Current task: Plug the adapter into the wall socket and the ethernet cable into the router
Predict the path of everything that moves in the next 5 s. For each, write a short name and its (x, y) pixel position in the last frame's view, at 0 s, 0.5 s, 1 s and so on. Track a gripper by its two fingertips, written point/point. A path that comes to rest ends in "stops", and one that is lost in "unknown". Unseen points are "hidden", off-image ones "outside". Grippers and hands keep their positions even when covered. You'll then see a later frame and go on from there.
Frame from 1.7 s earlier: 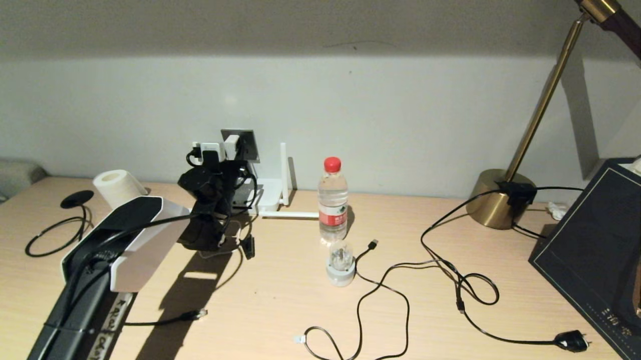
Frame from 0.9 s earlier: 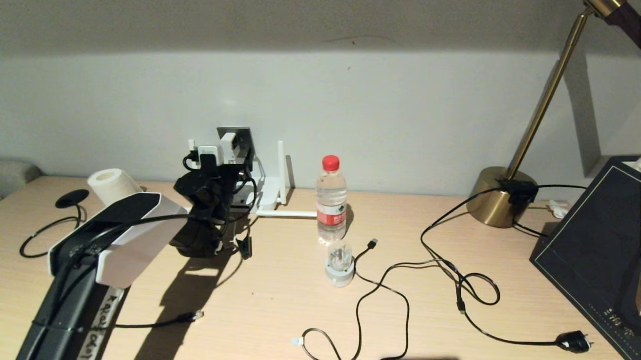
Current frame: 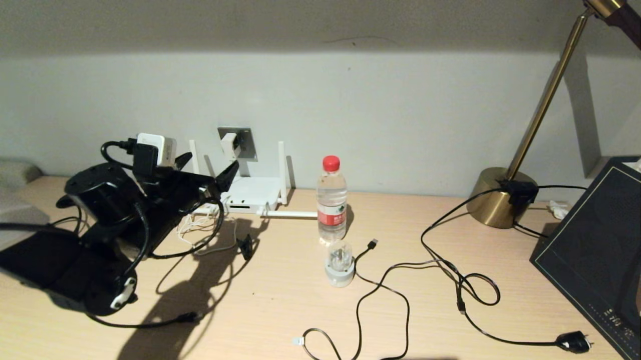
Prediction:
robot's left gripper: (195, 155)/(240, 167) (184, 172)/(229, 195) (179, 239)/(212, 269) (189, 246)/(216, 265) (172, 237)/(213, 265) (161, 233)/(165, 299) (171, 273)/(143, 341) (188, 282)/(165, 342) (192, 298)/(170, 359) (191, 301)/outside (187, 315)/(177, 343)

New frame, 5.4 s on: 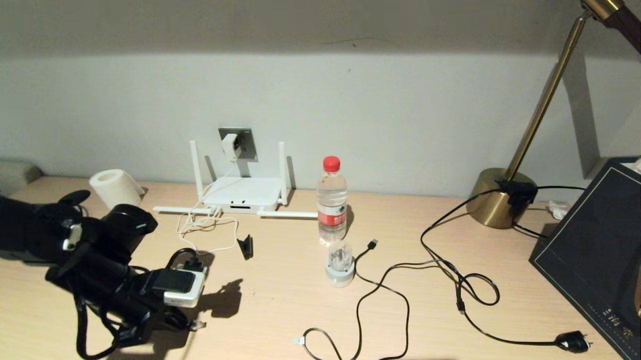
black ethernet cable: (92, 290) (111, 234) (106, 243) (126, 241) (149, 235) (165, 232) hidden hidden hidden hidden hidden
robot's left gripper: (185, 320)/(184, 323) (208, 226)/(208, 228) (187, 225)/(187, 228) (193, 238)/(194, 242) (264, 222)/(265, 225) (313, 210)/(313, 214) (354, 180)/(354, 184) (371, 172)/(371, 176) (401, 192)/(401, 196) (415, 203)/(415, 207) (420, 198)/(420, 202)
robot's right gripper: outside outside outside outside outside outside (619, 248)/(564, 238) (459, 235)/(460, 223) (443, 233)/(450, 220) (438, 219)/(447, 208) (436, 219)/(446, 209)

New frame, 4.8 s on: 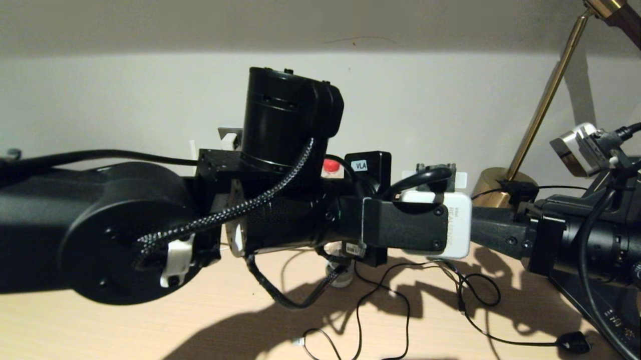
black ethernet cable: hidden hidden hidden hidden hidden hidden (235, 219) (231, 213) (215, 198) (212, 200) (218, 200)
robot's left gripper: (419, 199)/(419, 204) (426, 202)/(426, 206) (431, 205)/(431, 209) (435, 210)/(435, 215) (441, 218)/(440, 226) (441, 174)/(439, 231) (384, 127)/(392, 201) (367, 136)/(377, 225) (333, 109)/(348, 204) (335, 85)/(353, 183) (344, 93)/(361, 193)
robot's right gripper: (437, 220)/(447, 209) (434, 219)/(445, 209) (436, 217)/(443, 209) (439, 214)/(440, 213) (438, 219)/(439, 218) (444, 218)/(445, 217) (434, 206)/(435, 208) (398, 179)/(399, 183) (373, 145)/(373, 152) (366, 149)/(366, 157) (377, 144)/(376, 153)

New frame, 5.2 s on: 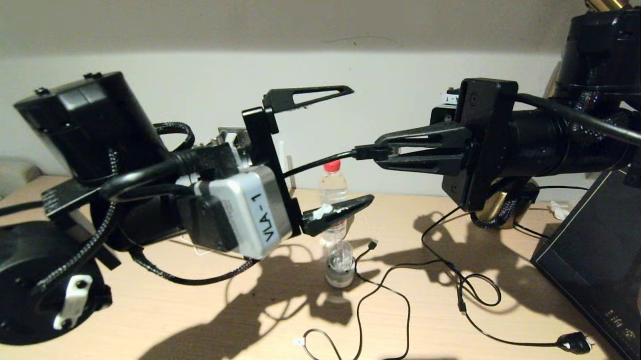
robot's left gripper: (353, 96)/(370, 201) (355, 92)/(374, 200) (350, 95)/(370, 202) (371, 149)/(373, 163) (370, 164)/(370, 167) (363, 135)/(373, 186) (361, 102)/(379, 194) (359, 109)/(375, 194) (367, 151)/(368, 157) (369, 153)/(370, 158) (364, 137)/(372, 177)
robot's right gripper: (379, 148)/(379, 157) (382, 148)/(381, 157) (380, 149)/(379, 158) (378, 151)/(377, 160) (376, 152)/(376, 161) (376, 153)/(376, 162) (385, 156)/(384, 165) (385, 155)/(385, 165) (385, 155)/(384, 164) (382, 159)/(381, 169) (381, 162)/(380, 171)

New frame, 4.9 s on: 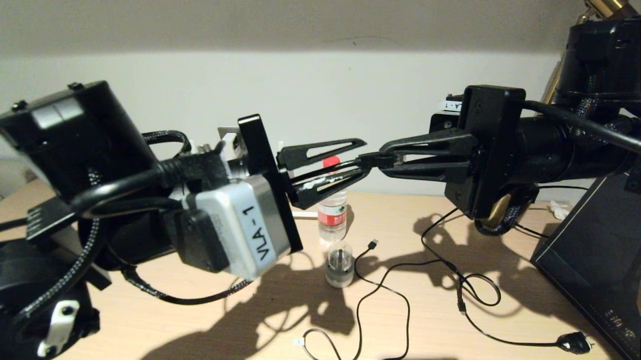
robot's left gripper: (366, 150)/(370, 168) (361, 116)/(376, 194) (362, 101)/(382, 204) (364, 91)/(388, 206) (378, 123)/(389, 181) (392, 154)/(393, 156) (382, 145)/(388, 175) (362, 133)/(379, 219) (364, 112)/(386, 217) (371, 117)/(390, 211) (380, 164)/(381, 170)
robot's right gripper: (381, 161)/(381, 170) (381, 162)/(380, 171) (384, 161)/(384, 171) (390, 159)/(389, 168) (390, 160)/(389, 170) (390, 161)/(389, 171) (392, 159)/(391, 168) (395, 156)/(394, 165) (398, 157)/(397, 167) stops

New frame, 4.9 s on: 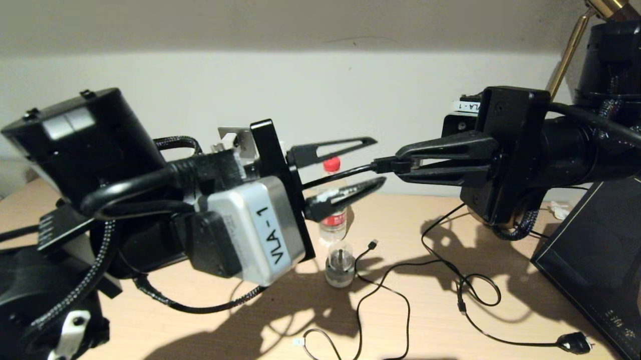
robot's left gripper: (377, 150)/(383, 181) (379, 165)/(380, 171) (379, 166)/(380, 172) (378, 164)/(381, 179) (371, 129)/(387, 207) (367, 114)/(389, 217) (366, 107)/(390, 220) (366, 106)/(391, 223) (374, 136)/(387, 197) (380, 168)/(381, 173) (378, 175)/(379, 180)
robot's right gripper: (401, 159)/(400, 169) (401, 160)/(400, 169) (399, 161)/(399, 170) (399, 161)/(399, 170) (399, 160)/(399, 170) (399, 161)/(398, 170) (398, 162)/(397, 172) (397, 163)/(397, 173) (396, 166)/(395, 176) (396, 166)/(395, 176) (392, 152)/(389, 206)

